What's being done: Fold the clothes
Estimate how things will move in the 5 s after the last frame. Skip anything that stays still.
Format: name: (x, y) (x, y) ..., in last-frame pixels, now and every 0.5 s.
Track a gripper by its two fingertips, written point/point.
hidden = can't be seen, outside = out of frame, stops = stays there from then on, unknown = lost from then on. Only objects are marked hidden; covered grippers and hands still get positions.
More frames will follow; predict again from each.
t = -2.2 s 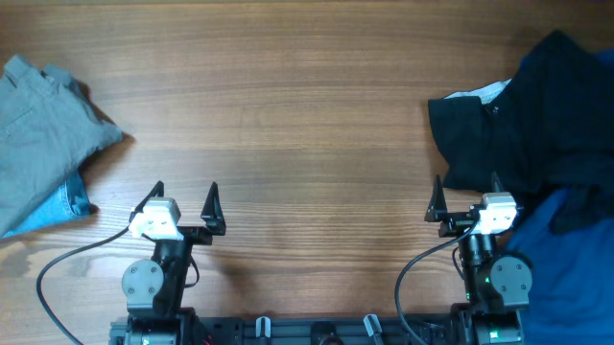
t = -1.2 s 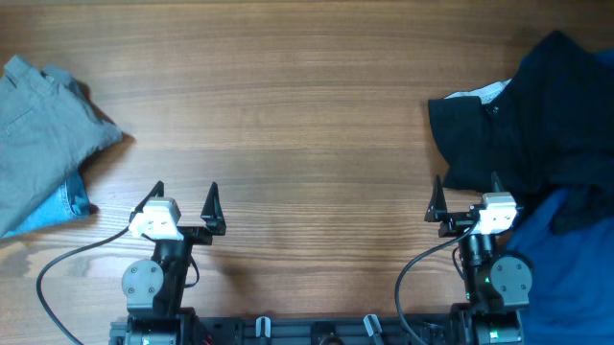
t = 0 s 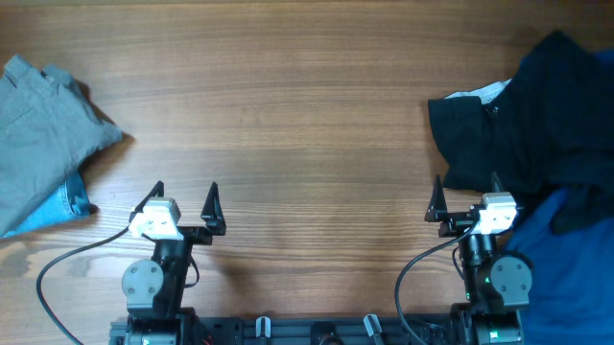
black shorts: (545, 132) (545, 132) (545, 132) (545, 132) (545, 132) (545, 132) (538, 130) (522, 124) (505, 117) (417, 141) (354, 160)
robot's left gripper: (162, 183)/(212, 184) (162, 183)/(212, 184) (162, 183)/(212, 184) (162, 183)/(212, 184) (162, 184)/(210, 181) (158, 166)/(208, 157) (159, 162)/(209, 152) (159, 162)/(209, 152) (159, 162)/(209, 152) (159, 164)/(209, 154) (169, 156)/(217, 147)
robot's right gripper: (438, 177)/(491, 173) (438, 177)/(491, 173) (438, 177)/(491, 173) (437, 178)/(490, 174) (439, 171)/(493, 168) (433, 138)/(485, 135) (414, 116)/(459, 113) (430, 128)/(443, 129) (429, 77)/(430, 77) (267, 105)/(277, 94) (324, 139)/(369, 120)

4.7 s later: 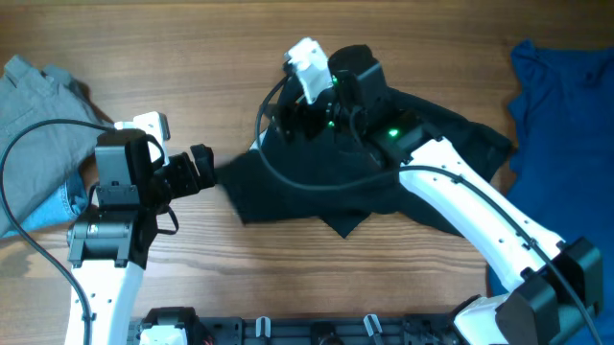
black shorts: (363, 159) (348, 161) (345, 161) (345, 161) (334, 144) (307, 101) (290, 78) (281, 67) (272, 56) (285, 66) (303, 82)
robot's left gripper: (160, 164)/(209, 153) (185, 158)/(229, 150) (233, 119)/(272, 117) (262, 101)/(299, 105) (281, 114)/(304, 117) (284, 54)/(284, 54) outside outside outside (177, 48)/(192, 43) (187, 95)/(206, 88)
robot's right gripper: (263, 109)/(301, 76) (358, 165)/(407, 158) (363, 170)/(414, 172) (364, 174)/(415, 178) (365, 175)/(415, 179) (361, 168)/(412, 172) (331, 158)/(375, 146) (281, 131)/(314, 117) (267, 121)/(299, 113) (288, 119)/(289, 119) (386, 95)/(386, 95)

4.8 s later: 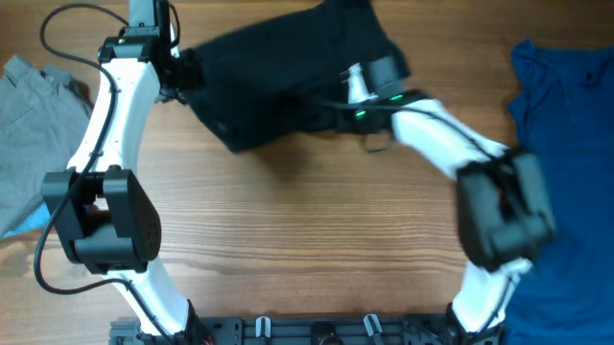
black shorts: (293, 73) (319, 95) (346, 116) (362, 129) (362, 129) (346, 118) (323, 113) (326, 126) (329, 114) (332, 102) (333, 102)
robot's left gripper: (182, 89)/(199, 82) (206, 112)/(227, 101) (262, 146)/(291, 131) (295, 157)/(315, 145) (302, 157)/(316, 148) (289, 104)/(289, 104) (161, 17)/(172, 4) (194, 132)/(227, 103) (231, 130)/(264, 113) (244, 67)/(248, 64) (224, 143)/(252, 112)
robot's right gripper: (342, 117)/(343, 117) (418, 119)/(419, 119) (423, 121)/(424, 121) (423, 122)/(424, 122) (423, 122)/(424, 122) (426, 129)/(427, 130) (442, 154)/(443, 154) (440, 127)/(445, 128) (440, 124)/(442, 124) (441, 66)/(455, 68) (436, 127)/(475, 132)

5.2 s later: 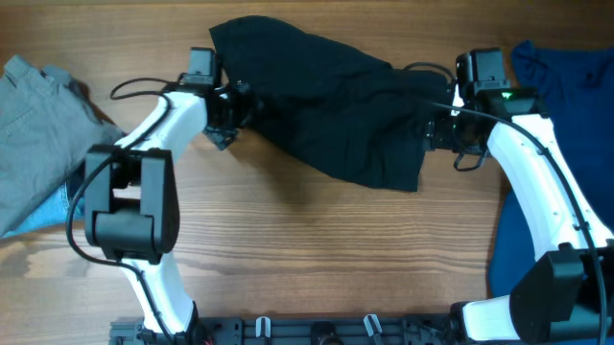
black shorts: (333, 103) (333, 103) (333, 112) (319, 130) (297, 111) (316, 116) (337, 131) (357, 147) (364, 153) (356, 149) (324, 126)
robot's left gripper: (237, 135)/(264, 110) (263, 121)/(266, 119) (260, 142)/(261, 142) (250, 179)/(250, 178) (225, 82)/(225, 81) (251, 127)/(251, 127) (271, 193)/(318, 178) (259, 176)/(299, 158) (209, 154)/(239, 126) (228, 111)/(228, 111) (182, 33)/(182, 33)
robot's right gripper: (430, 139)/(468, 143) (423, 144)/(455, 148) (398, 187)/(426, 193) (407, 188)/(408, 188) (410, 138)/(410, 138) (459, 139)/(460, 139) (521, 145)/(522, 145) (518, 143)/(519, 143) (515, 142)/(516, 142) (508, 141)/(509, 142) (469, 139)/(470, 139)

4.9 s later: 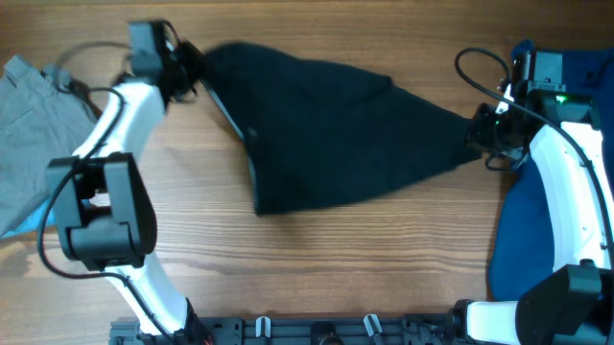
black shorts: (331, 130) (297, 109) (297, 109) (298, 109) (299, 109) (299, 109) (299, 111) (297, 107) (312, 72) (312, 67) (312, 21)
robot's left gripper: (199, 57)/(199, 57) (164, 75)/(193, 43) (217, 180)/(251, 149) (238, 203)/(262, 167) (232, 195)/(252, 164) (221, 196)/(238, 166) (225, 182)/(226, 182) (205, 164)/(205, 164) (153, 38)/(153, 38) outside outside
robot's right gripper: (478, 139)/(479, 140) (438, 139)/(438, 139) (442, 138)/(443, 138) (444, 138)/(444, 139) (449, 144)/(450, 145) (449, 145)/(449, 145) (447, 145)/(448, 145) (443, 143)/(444, 143) (503, 25)/(504, 25) outside outside

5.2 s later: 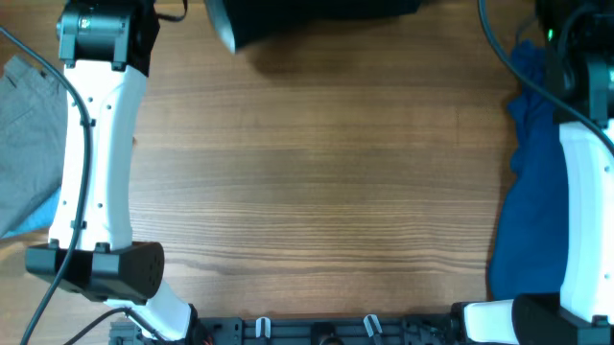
black shorts: (312, 3) (346, 80) (364, 118) (371, 130) (378, 143) (350, 142) (315, 136) (286, 132) stops
robot's left gripper: outside (251, 108)/(251, 108) (278, 198)/(307, 194) (232, 149)/(274, 131) (214, 127)/(246, 99) (248, 117)/(252, 113) (187, 78)/(188, 77) (184, 115)/(222, 89) (202, 116)/(242, 94) (162, 122)/(197, 92) (164, 121)/(200, 92)
robot's right gripper: outside (496, 142)/(496, 142) (533, 162)/(534, 162) (542, 146)/(547, 148) (512, 113)/(547, 130) (469, 90)/(501, 103) (404, 64)/(431, 68) (322, 62)/(358, 57) (292, 67)/(332, 58) (283, 77)/(322, 68) (308, 74)/(309, 74)

